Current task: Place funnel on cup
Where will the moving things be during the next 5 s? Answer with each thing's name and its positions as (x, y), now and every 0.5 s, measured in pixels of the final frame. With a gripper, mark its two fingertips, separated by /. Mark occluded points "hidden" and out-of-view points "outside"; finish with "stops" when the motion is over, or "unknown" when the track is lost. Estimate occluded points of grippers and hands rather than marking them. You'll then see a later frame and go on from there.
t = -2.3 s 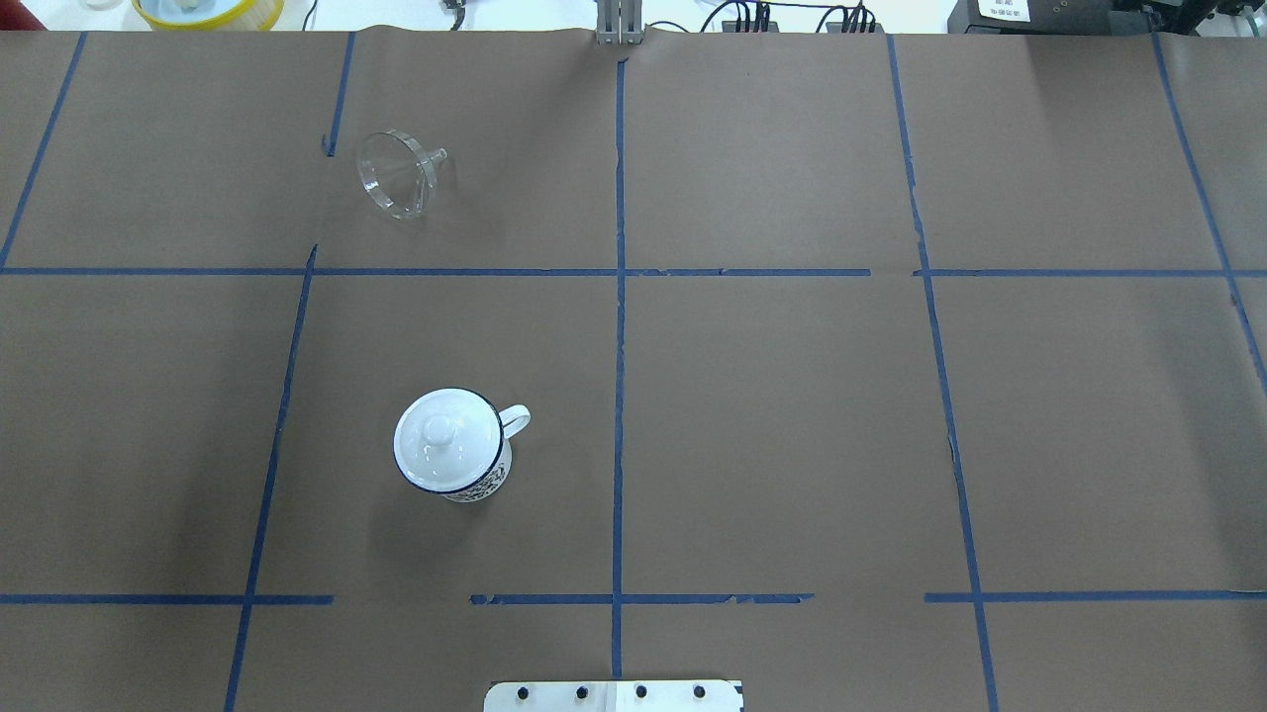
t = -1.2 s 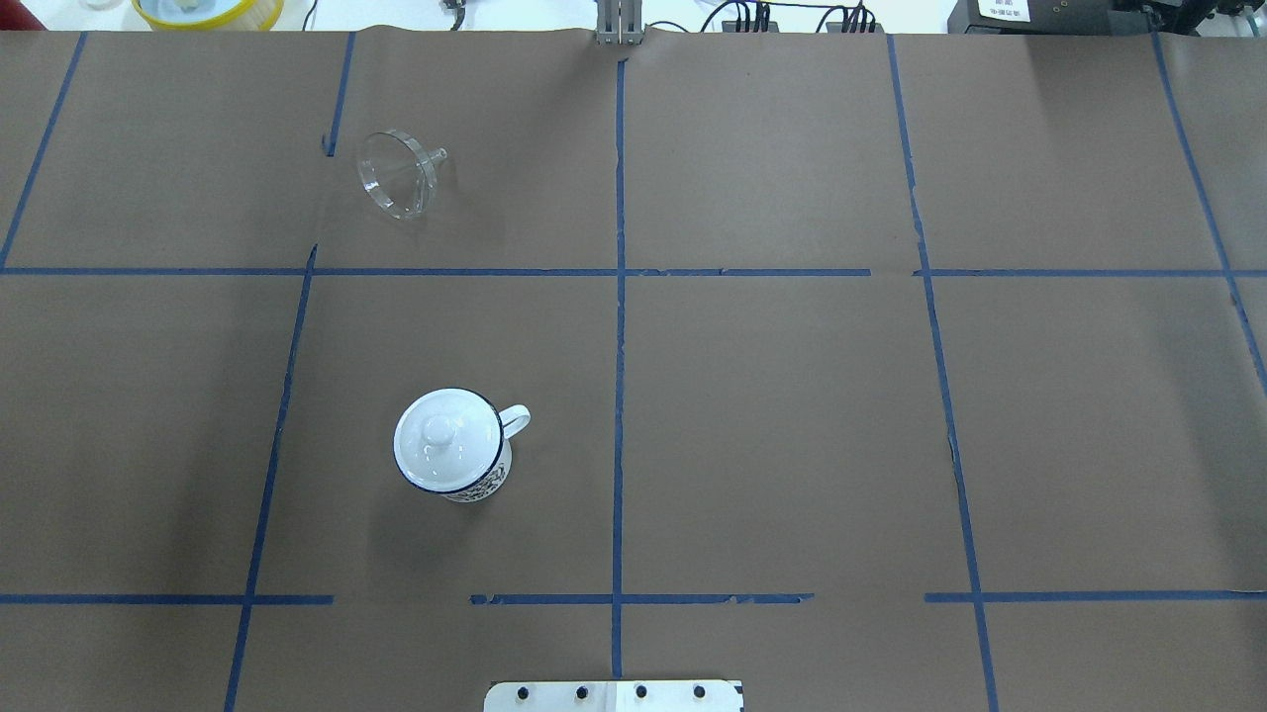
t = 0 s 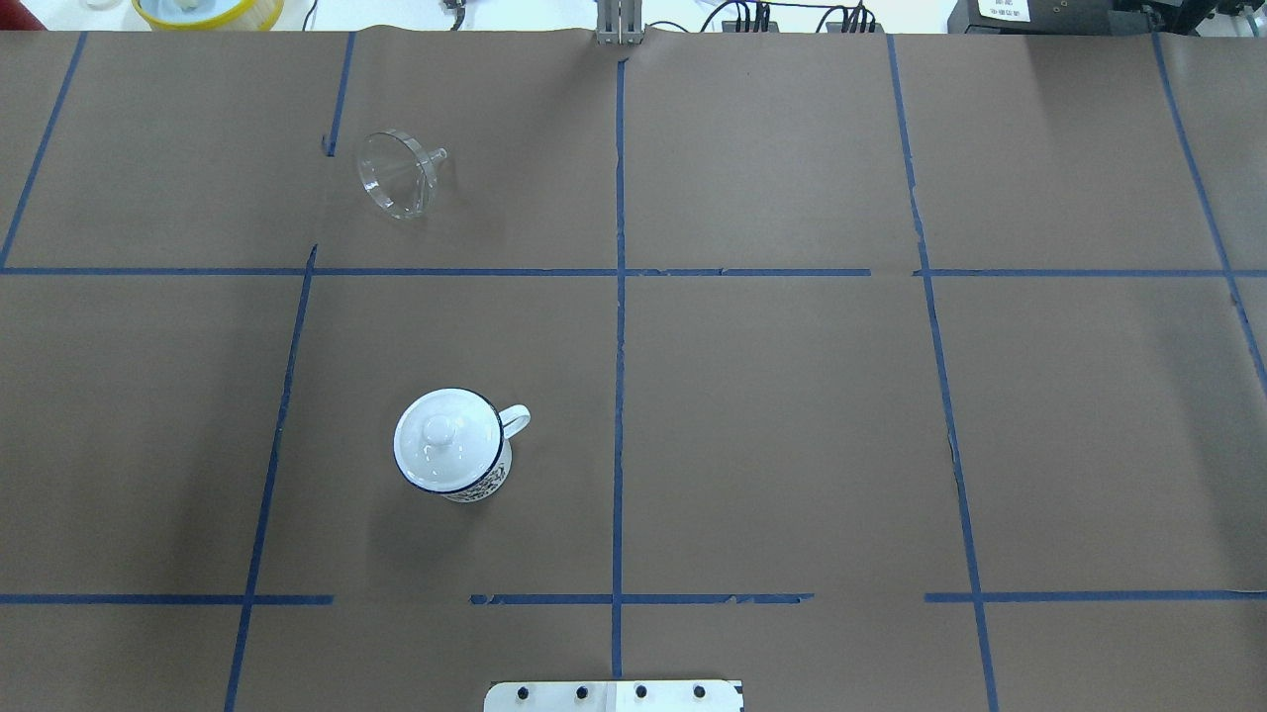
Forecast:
white round lid: (445, 439) (445, 439) (445, 439) (445, 439) (445, 439) (445, 439) (445, 439) (445, 439) (446, 439) (447, 432) (398, 382)
robot's left gripper: outside outside outside (53, 222)/(133, 220) (255, 319)/(337, 298) (383, 418)/(469, 395) (399, 457)/(482, 435) (400, 446)/(478, 426) (420, 441)/(469, 429) (428, 433)/(460, 425) (382, 378)/(417, 367)

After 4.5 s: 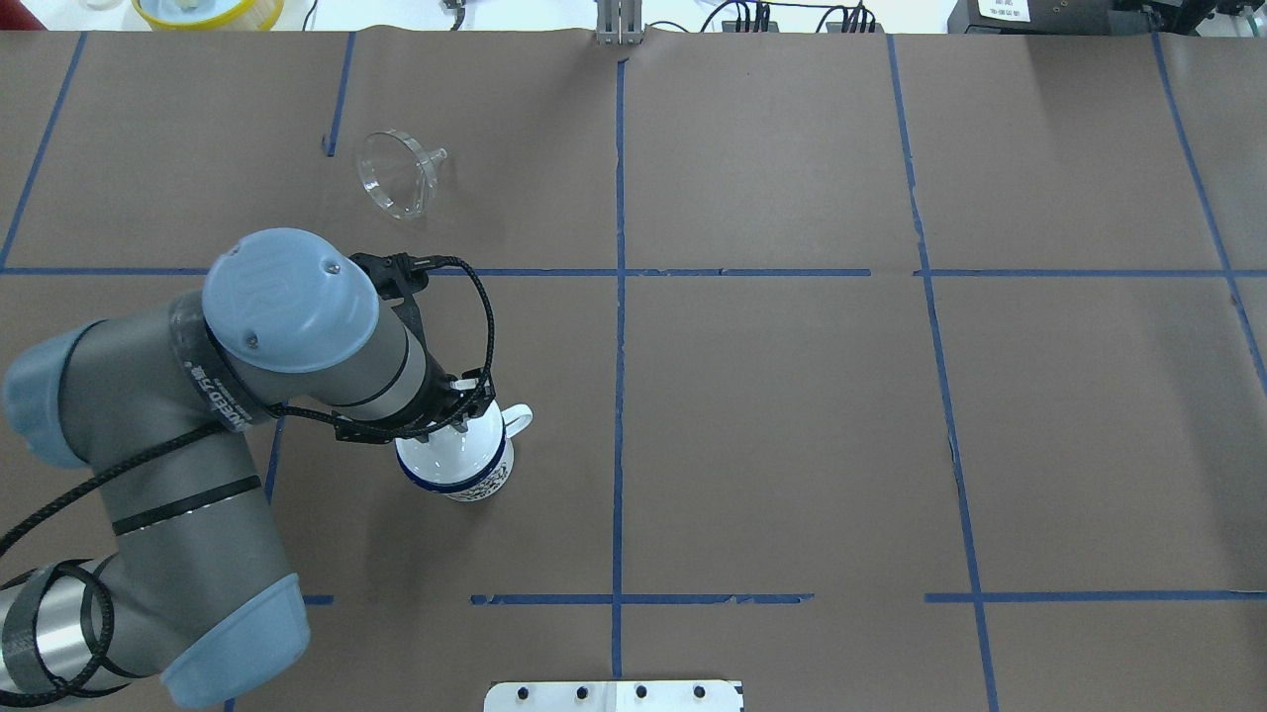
white round lid: (447, 431) (395, 379) (320, 389) (318, 403) (318, 416) stops
robot's left gripper: (427, 431)/(459, 422) (377, 376)/(412, 364) (291, 390)/(327, 382) (274, 411)/(305, 405) (296, 421)/(325, 415) (290, 424)/(331, 416) (272, 373)/(351, 353) (293, 272)/(361, 232) (350, 209)/(382, 143) (356, 170)/(371, 100) (378, 153)/(388, 88)

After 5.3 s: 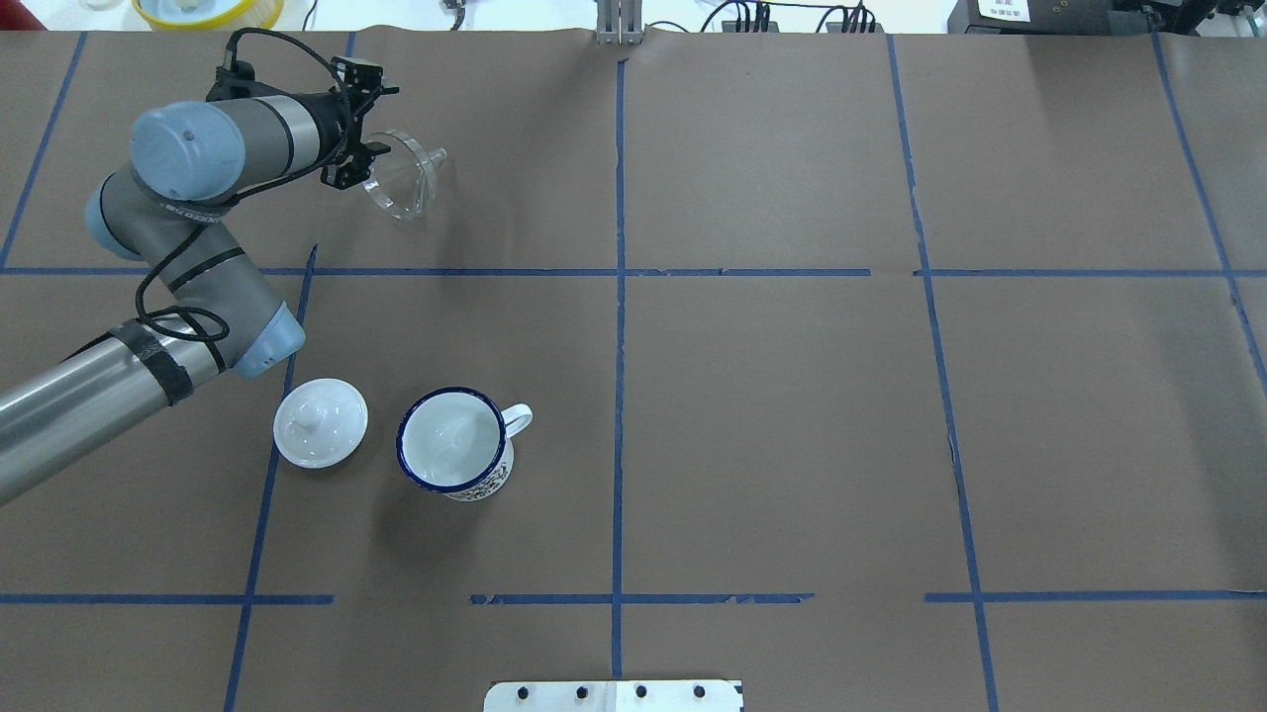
clear glass funnel: (400, 174) (403, 155) (413, 99) (419, 130) (409, 284) (385, 377) (410, 419) (425, 429) (441, 435) stops
robot's left gripper: (385, 146)/(393, 92) (395, 118)/(396, 114) (408, 56)/(409, 53) (425, 78)/(425, 74) (426, 229)/(427, 225) (415, 327)/(417, 324) (440, 376)/(442, 373) (450, 386)/(452, 383) (465, 402)/(466, 400) (472, 406)/(476, 402) (458, 411)/(491, 375)

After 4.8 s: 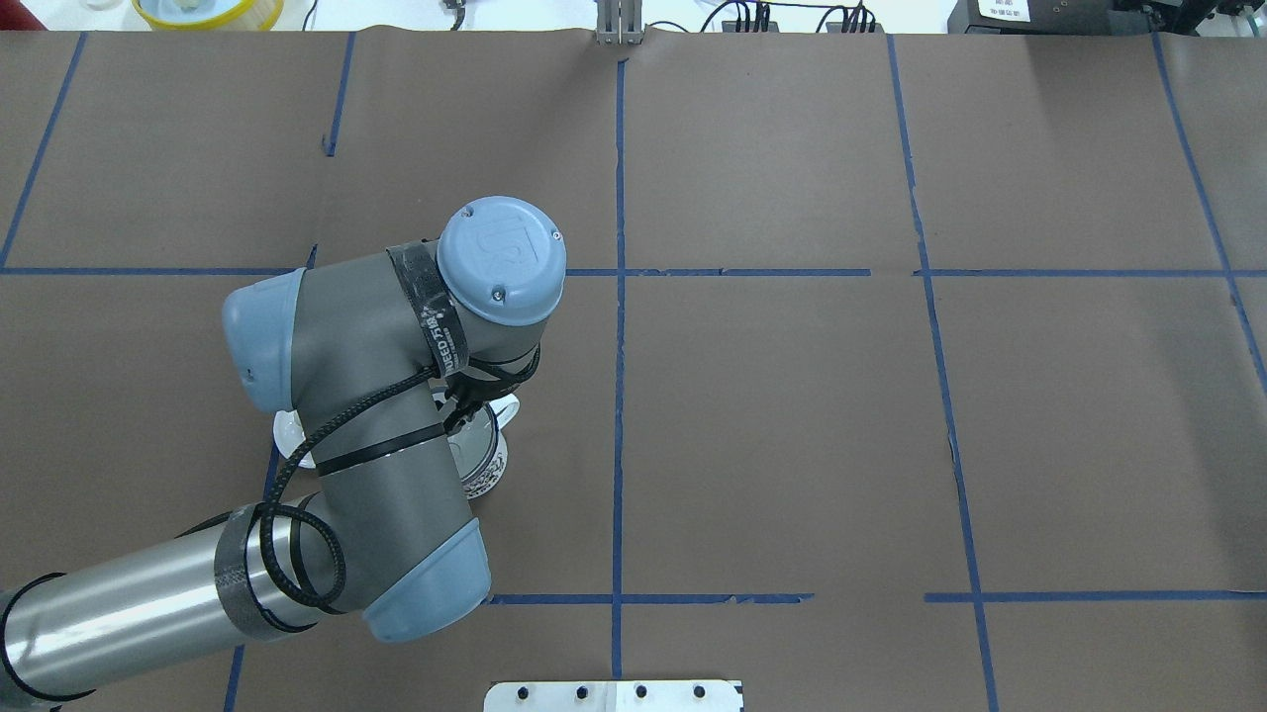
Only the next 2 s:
robot's left gripper: (467, 410)/(485, 391) (419, 366)/(484, 311) (309, 235)/(395, 201) (158, 150)/(255, 137) outside/(13, 128)

